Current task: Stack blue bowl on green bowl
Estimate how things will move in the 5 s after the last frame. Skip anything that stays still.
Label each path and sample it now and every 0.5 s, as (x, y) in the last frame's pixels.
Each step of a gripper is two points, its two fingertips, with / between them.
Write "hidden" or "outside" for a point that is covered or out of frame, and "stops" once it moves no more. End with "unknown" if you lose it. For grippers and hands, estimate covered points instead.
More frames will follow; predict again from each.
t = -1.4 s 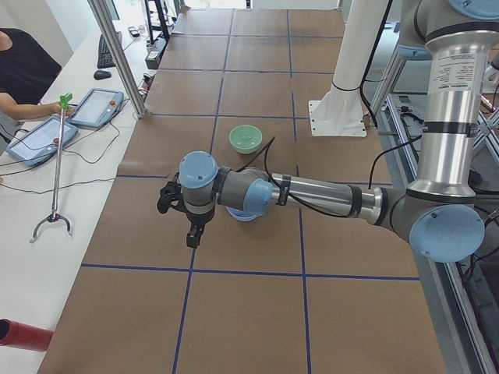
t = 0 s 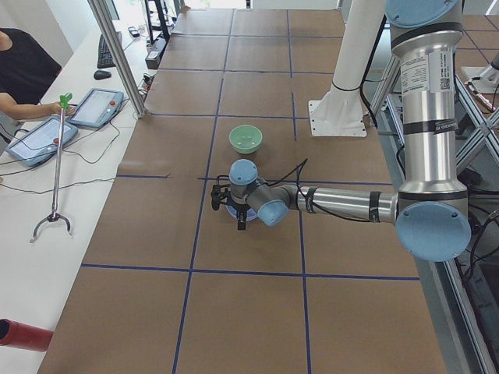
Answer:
blue bowl: (244, 203) (244, 203) (248, 192) (252, 180) (255, 166) (252, 144) (250, 121) (250, 123) (250, 127) stops
black robot gripper: (242, 230)/(242, 222) (243, 232)/(243, 225) (247, 220)/(247, 214) (251, 206)/(251, 201) (254, 190)/(255, 187) (254, 164)/(255, 161) (254, 138)/(254, 135) (254, 139)/(254, 136) (254, 142)/(253, 139) stops

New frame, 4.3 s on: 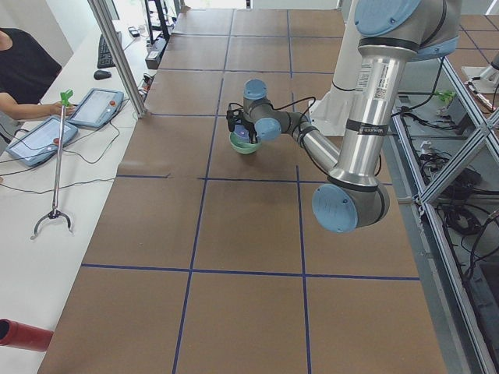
black robot gripper: (254, 143)/(253, 141) (254, 143)/(253, 141) (253, 144)/(251, 141) (247, 145)/(246, 142) (238, 147)/(239, 144) (228, 150)/(232, 147) (204, 173)/(209, 175) (194, 203)/(200, 207) (207, 246)/(212, 248) (218, 281)/(223, 281) (219, 283)/(223, 283)

